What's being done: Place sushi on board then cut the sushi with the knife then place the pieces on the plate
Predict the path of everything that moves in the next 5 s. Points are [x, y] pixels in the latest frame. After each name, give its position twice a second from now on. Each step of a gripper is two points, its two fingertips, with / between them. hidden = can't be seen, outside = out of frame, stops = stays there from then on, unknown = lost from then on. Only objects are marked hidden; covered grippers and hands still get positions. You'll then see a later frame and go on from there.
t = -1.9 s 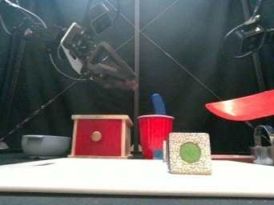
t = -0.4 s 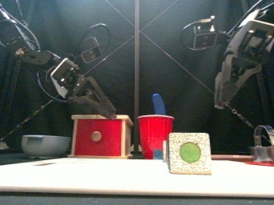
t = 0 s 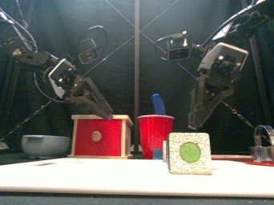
sushi piece with red dot: [174, 151] [174, 151] [174, 151] [187, 128] hidden hidden hidden hidden hidden hidden hidden
sushi piece with green dot: hidden hidden hidden hidden hidden hidden hidden hidden hidden [190, 133] [204, 129]
robot's left gripper: [103, 109]/[100, 101] [100, 112]/[97, 105] [98, 113]/[95, 107] [98, 114]/[95, 107] [98, 119]/[95, 113] [99, 118]/[95, 112] [99, 118]/[96, 112] [100, 118]/[96, 111] [99, 118]/[97, 112] [99, 119]/[96, 113] [99, 120]/[96, 114]
robot's right gripper: [199, 108]/[193, 115] [178, 124]/[177, 128] [176, 133]/[175, 136] [188, 114]/[188, 118] [196, 130]/[200, 132] [195, 138]/[203, 139] [187, 98]/[189, 108] [178, 103]/[177, 115] [182, 124]/[181, 132] [185, 125]/[184, 130] [203, 115]/[207, 118]

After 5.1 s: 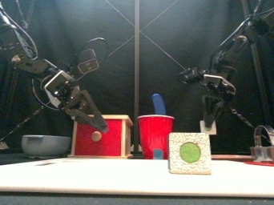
sushi piece with green dot: [208, 128] [214, 145] [215, 151] stops
sushi piece with red dot: hidden hidden hidden hidden hidden hidden hidden [208, 127] [220, 141] [223, 149] [227, 151]
robot's right gripper: [206, 118]/[211, 120] [211, 138]/[217, 140] [210, 131]/[219, 133] [193, 87]/[193, 101] [189, 95]/[184, 111] [189, 105]/[184, 122] [187, 127]/[184, 136] [201, 114]/[201, 119] [221, 134]/[226, 136] [219, 142]/[227, 143] [205, 117]/[211, 123]

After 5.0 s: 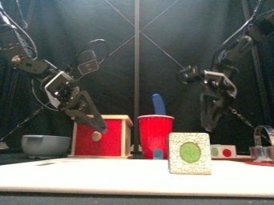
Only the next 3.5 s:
sushi piece with green dot: [190, 153] [190, 153] [190, 153] [189, 148] [194, 130] [216, 127] [230, 133] [238, 145]
robot's left gripper: [98, 121]/[95, 115] [98, 122]/[95, 116] [98, 122]/[95, 116] [98, 122]/[95, 116] [97, 122]/[95, 116] [99, 121]/[96, 115] [101, 119]/[99, 113] [103, 118]/[102, 111]
robot's right gripper: [205, 117]/[211, 123] [197, 80]/[192, 98] [191, 83]/[184, 107] [196, 122]/[188, 136] [196, 107]/[193, 117] [217, 119]/[220, 123] [229, 125]/[235, 127] [238, 140]/[245, 141]

